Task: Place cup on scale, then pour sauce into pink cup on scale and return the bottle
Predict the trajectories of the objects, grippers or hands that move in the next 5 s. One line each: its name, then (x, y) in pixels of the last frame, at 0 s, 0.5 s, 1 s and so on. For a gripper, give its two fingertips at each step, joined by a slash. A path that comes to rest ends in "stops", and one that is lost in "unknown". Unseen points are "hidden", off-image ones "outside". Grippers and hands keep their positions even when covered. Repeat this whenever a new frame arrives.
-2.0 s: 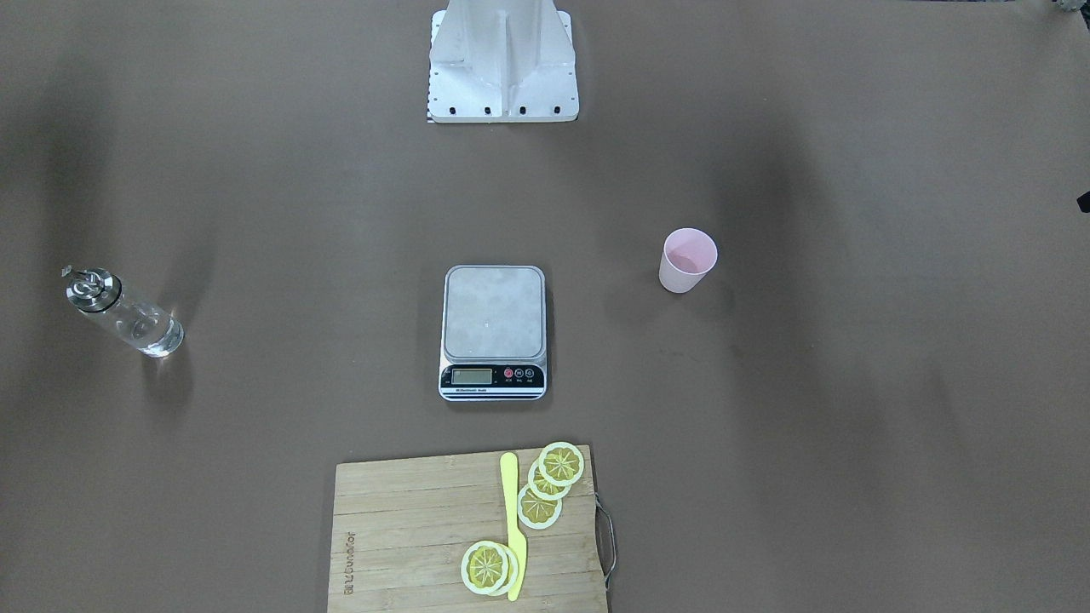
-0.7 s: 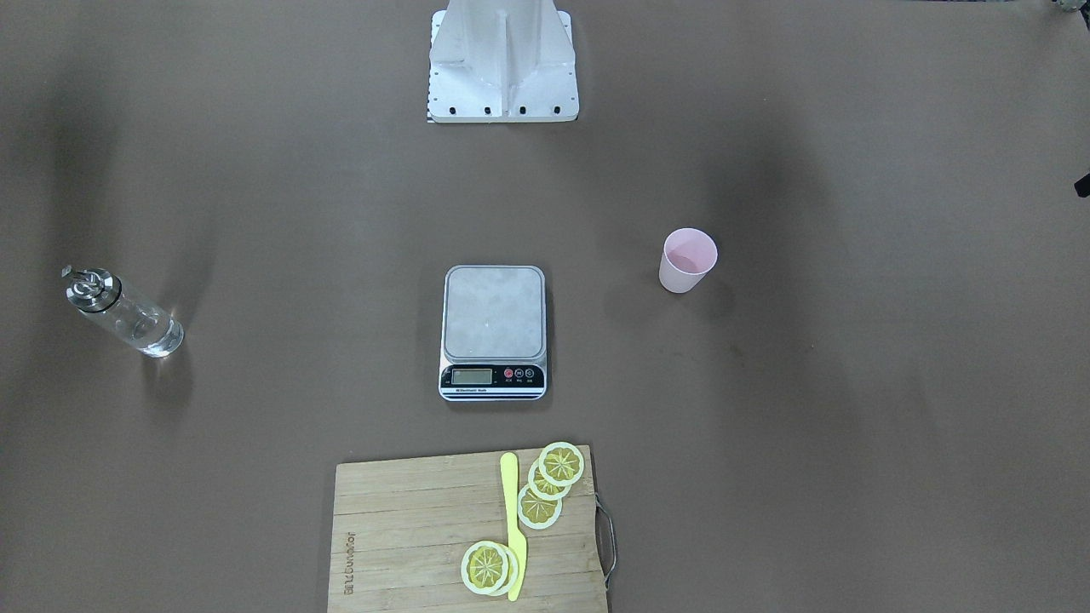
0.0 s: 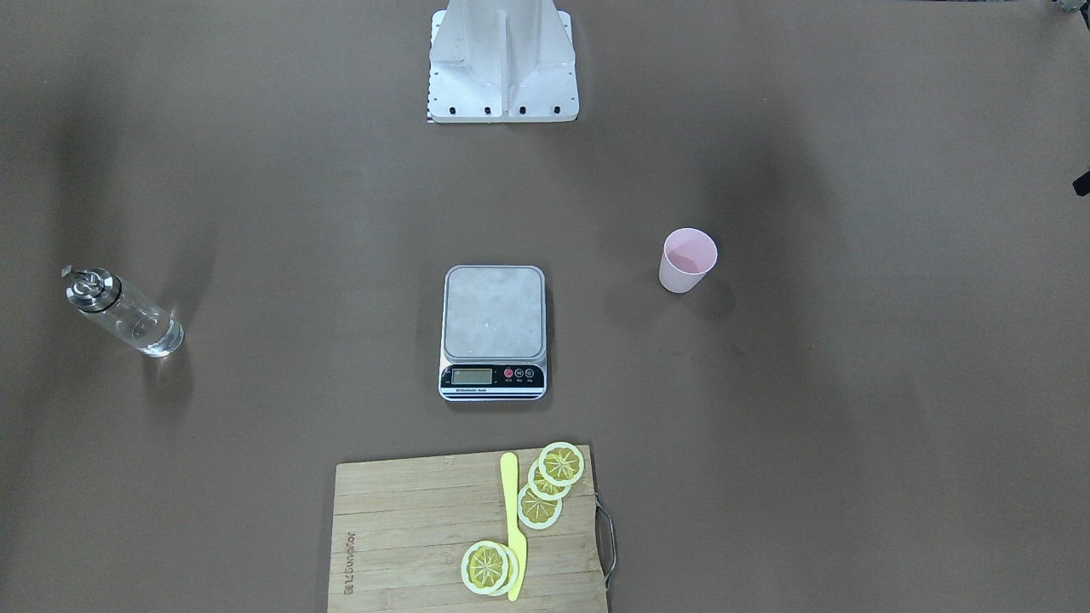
pink cup: (686, 261) (686, 261) (686, 261) (686, 261) (686, 261) (686, 261) (677, 259) (651, 258) (569, 264) (514, 274) (487, 287)
robot's left gripper: outside/(1079, 190) (1041, 222)/(981, 215) (820, 220)/(761, 222) (747, 235)/(695, 240) (741, 248)/(696, 254) (735, 259)/(696, 265) (713, 257)/(697, 259) (685, 255)/(684, 255) (606, 260)/(605, 260) (528, 283)/(526, 283) (518, 287)/(516, 287)

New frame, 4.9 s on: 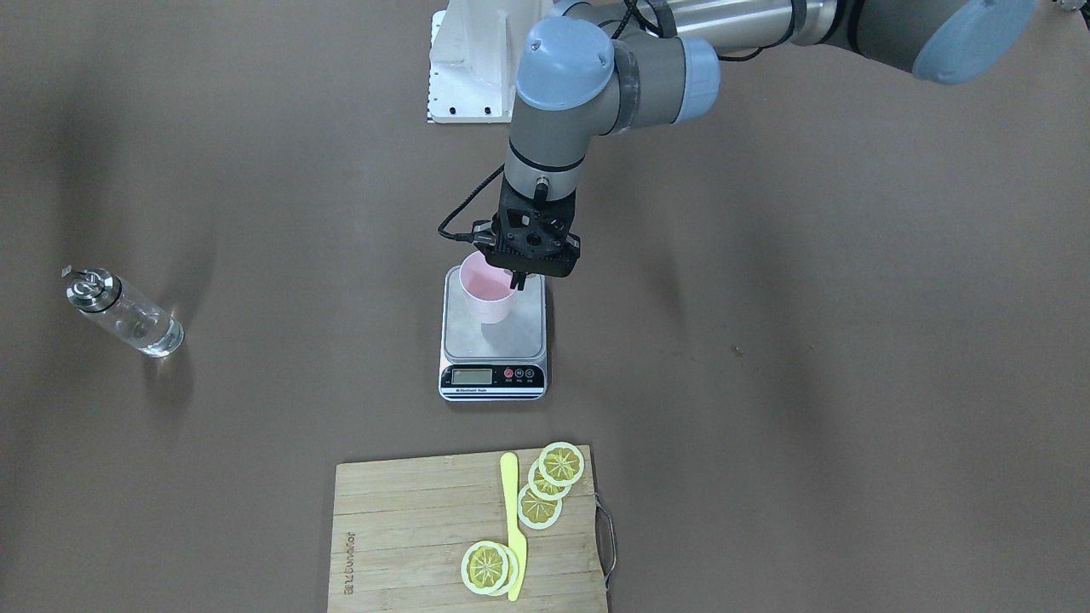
robot's left gripper: (518, 287)/(516, 287) (517, 291)/(516, 291) (540, 295)/(494, 288) (608, 272)/(542, 261) (787, 262)/(720, 251) (908, 259)/(838, 244) stops
robot's right gripper: outside outside outside outside outside outside outside outside (28, 263)/outside (40, 239)/outside (62, 239)/outside

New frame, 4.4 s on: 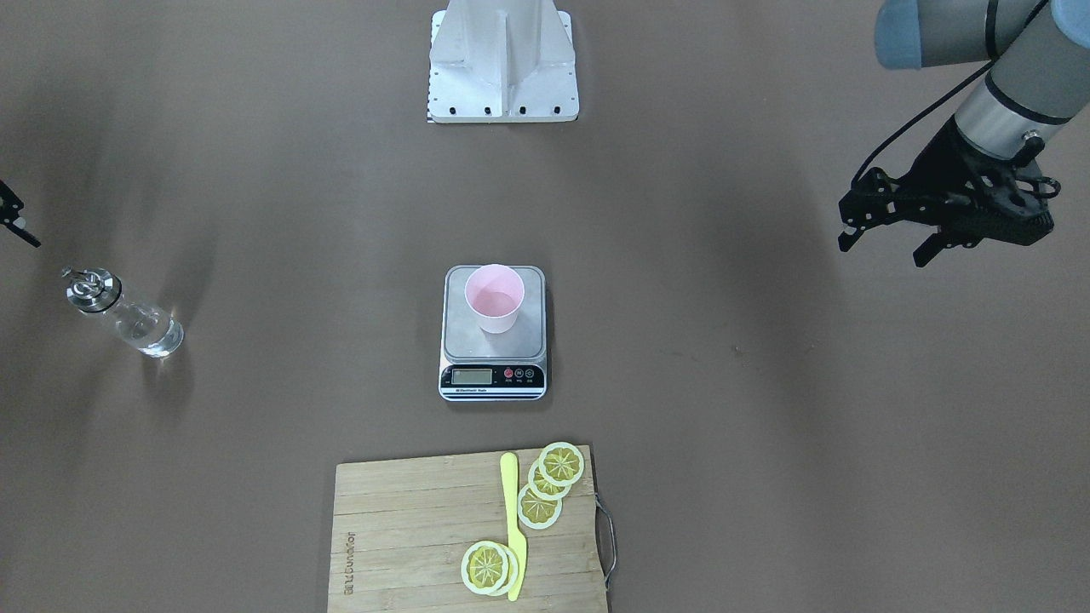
clear glass bottle with metal spout: (128, 313) (128, 313) (128, 313) (128, 313) (128, 313) (128, 314) (128, 315) (129, 314) (130, 312) (131, 310) (172, 305)
robot's right gripper: (37, 247)/outside (54, 234)/outside (89, 255)/(27, 305) (111, 270)/(52, 316) (148, 289)/(93, 333) (163, 298)/(110, 340) (159, 304)/(105, 345) (165, 308)/(110, 348) (168, 303)/(121, 341) (170, 309)/(131, 341) (186, 323)/(147, 356)

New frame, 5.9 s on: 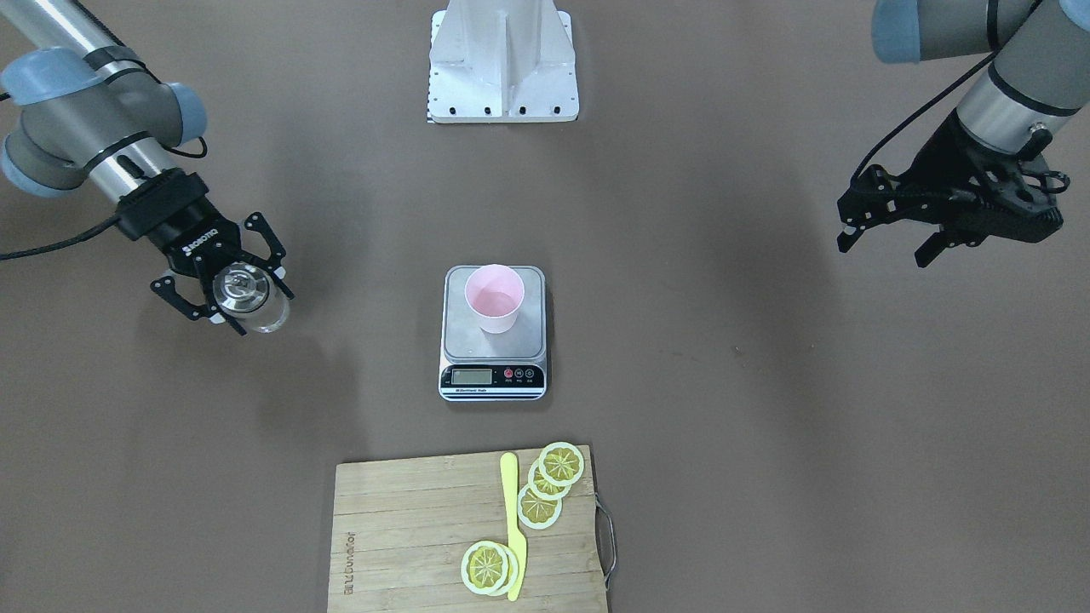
clear glass bottle with metal spout: (250, 296) (312, 278) (374, 260) (390, 259) (391, 263) (392, 267) (388, 274) (385, 277) (381, 279) stops
robot's right gripper: (292, 302)/(249, 333) (388, 278)/(346, 298) (413, 269)/(375, 283) (409, 269)/(376, 283) (408, 272)/(380, 286) (406, 279)/(382, 293) (400, 290)/(380, 306) (396, 289)/(380, 306) (386, 290)/(374, 309) stops

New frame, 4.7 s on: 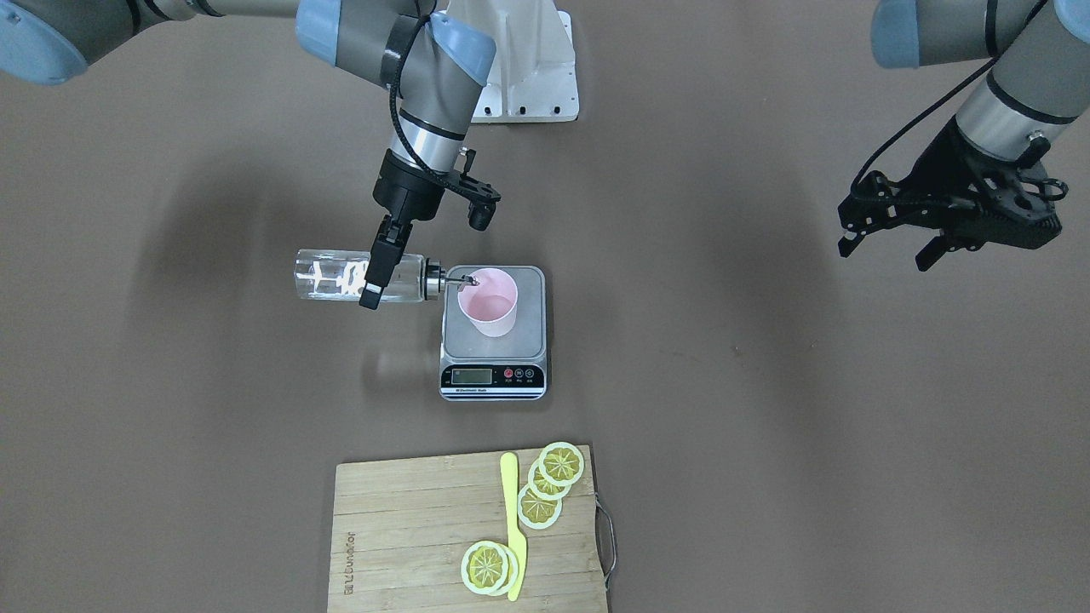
clear glass bottle with metal spout: (373, 278) (375, 275) (378, 273) (377, 273) (374, 274) (312, 268) (250, 262) (182, 278) (113, 299) (43, 321) (31, 319)
robot's right gripper: (376, 287)/(369, 307) (383, 284)/(376, 304) (379, 284)/(372, 304) (393, 290)/(379, 309) (388, 286)/(365, 303) (342, 260)/(307, 275) (285, 272)/(237, 287) (216, 288)/(164, 307) (131, 322)/(79, 346) (80, 327)/(28, 353) (62, 323)/(11, 351)

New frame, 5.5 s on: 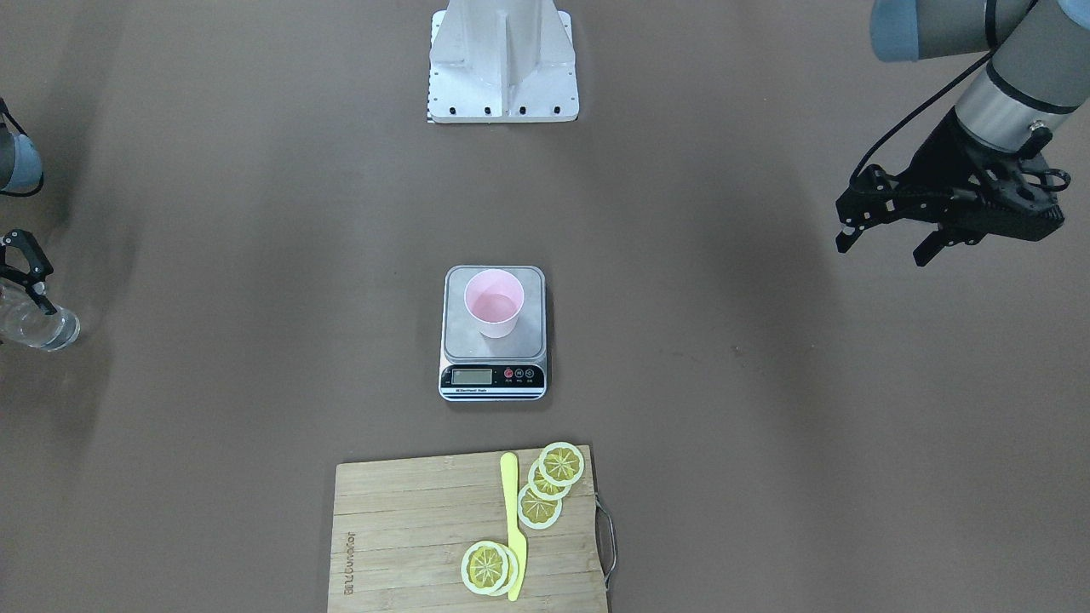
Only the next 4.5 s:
robot's right gripper: (50, 317)/(1, 345) (49, 312)/(1, 340) (49, 307)/(2, 335) (51, 309)/(5, 337) (54, 310)/(8, 338) (57, 310)/(11, 338) (61, 302)/(5, 336) (48, 286)/outside outside outside

